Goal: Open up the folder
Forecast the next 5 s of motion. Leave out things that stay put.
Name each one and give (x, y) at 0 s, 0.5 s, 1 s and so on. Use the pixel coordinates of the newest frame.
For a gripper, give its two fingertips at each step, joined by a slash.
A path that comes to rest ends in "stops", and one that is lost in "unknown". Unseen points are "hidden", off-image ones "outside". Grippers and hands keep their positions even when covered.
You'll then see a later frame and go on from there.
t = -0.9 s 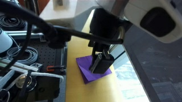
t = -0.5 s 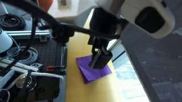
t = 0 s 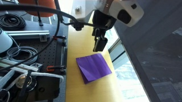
purple folder: (93, 67) (93, 67) (93, 67) (93, 67) (93, 67) (93, 67) (93, 67) (92, 69) (93, 69) (93, 66) (93, 63)
gripper: (95, 51)/(93, 37) (92, 72)/(95, 57) (87, 86)/(91, 72) (84, 85)/(88, 73) (85, 85)/(89, 73) (84, 83)/(87, 73) (85, 79)/(86, 76) (85, 80)/(85, 80) (88, 77)/(88, 77) (89, 64)/(89, 64) (90, 47)/(90, 47)

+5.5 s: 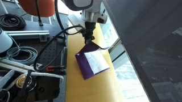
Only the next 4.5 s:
purple folder: (92, 59) (90, 56) (87, 53) (88, 53) (88, 50) (89, 51) (89, 53) stops
gripper: (86, 44)/(86, 44) (81, 35)/(81, 35) (76, 32)/(76, 32) (76, 34)/(76, 34) (76, 29)/(76, 29) (77, 30)/(77, 29) (82, 32)/(79, 30) (85, 34)/(78, 28) (94, 42)/(88, 32) (106, 46)/(101, 34)

